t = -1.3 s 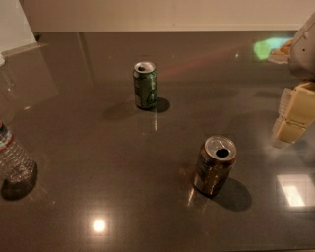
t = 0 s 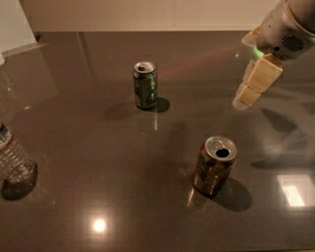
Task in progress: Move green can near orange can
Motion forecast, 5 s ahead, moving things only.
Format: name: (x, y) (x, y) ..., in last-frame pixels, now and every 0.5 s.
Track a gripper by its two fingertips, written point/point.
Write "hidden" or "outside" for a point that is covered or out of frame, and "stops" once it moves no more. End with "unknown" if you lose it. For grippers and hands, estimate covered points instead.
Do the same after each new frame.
green soda can: (145, 85) (145, 85) (145, 85) (145, 85) (145, 85) (145, 85) (145, 86) (154, 80) (170, 74) (195, 78) (218, 85)
robot gripper with yellow fingers: (238, 107)/(244, 41) (210, 108)/(219, 47) (185, 109)/(195, 52) (161, 109)/(173, 57) (145, 106)/(157, 57) (138, 100)/(149, 57) (134, 90)/(139, 67) (143, 82)/(147, 61) (159, 76)/(163, 54) (187, 80)/(189, 57) (211, 87)/(211, 63)

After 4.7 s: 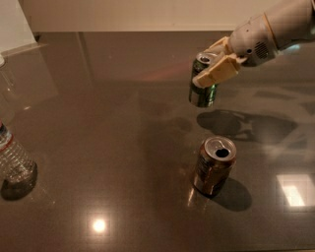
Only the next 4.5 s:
green soda can: (204, 80) (226, 87) (243, 99) (252, 114) (258, 125) (262, 136) (260, 147) (257, 154) (254, 159) (252, 160)
robot gripper with yellow fingers: (196, 82)/(198, 58) (218, 90)/(218, 65) (237, 102)/(233, 78) (246, 118)/(240, 92) (252, 132)/(245, 104) (256, 145)/(247, 114) (254, 157)/(244, 125) (251, 165)/(241, 132) (250, 169)/(239, 137) (247, 171)/(238, 135)

